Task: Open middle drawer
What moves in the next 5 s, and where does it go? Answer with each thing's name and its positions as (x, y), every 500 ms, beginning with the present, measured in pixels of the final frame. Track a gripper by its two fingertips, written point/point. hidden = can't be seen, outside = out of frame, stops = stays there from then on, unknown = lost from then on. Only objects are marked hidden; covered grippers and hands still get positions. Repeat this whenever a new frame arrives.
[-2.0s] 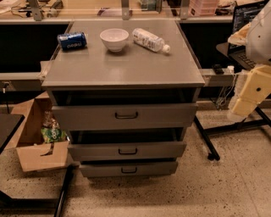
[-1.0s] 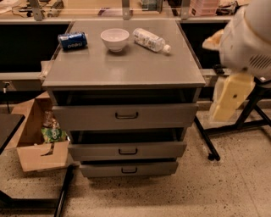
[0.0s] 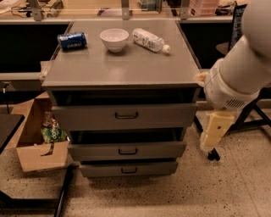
robot gripper: (194, 78)/(205, 149) (182, 109)/(197, 168) (168, 126)/(182, 179) (168, 127)/(182, 180) (168, 133)/(182, 183) (166, 140)/(180, 185) (160, 142)/(174, 184) (160, 140)/(169, 178) (159, 139)/(166, 172) (159, 140)/(162, 164) (159, 142)/(159, 153)

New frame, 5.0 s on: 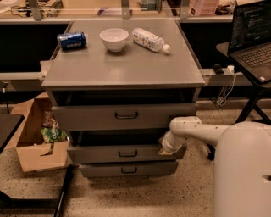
gray drawer with black handle: (127, 147) (127, 149) (127, 149) (127, 149) (127, 149) (127, 149) (127, 149) (127, 151) (127, 154) (127, 157) (127, 159)
robot gripper: (159, 142)/(159, 153) (158, 145)/(159, 157) (158, 145)/(159, 157) (158, 144)/(159, 159) (157, 142)/(160, 164) (157, 135)/(164, 172) (157, 139)/(164, 175) (156, 147)/(160, 175) (155, 153)/(157, 168) (155, 158)/(157, 171) (155, 163)/(158, 175)

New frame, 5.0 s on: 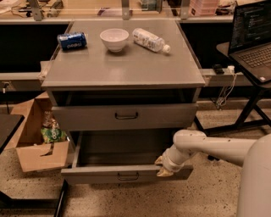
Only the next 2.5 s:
gray drawer with black handle: (127, 159) (127, 161) (127, 164) (127, 165) stops
robot gripper: (155, 163)/(158, 175) (155, 166)/(158, 179) (156, 170)/(158, 183) (156, 172)/(158, 185) (156, 172)/(160, 190) (156, 173)/(162, 196)

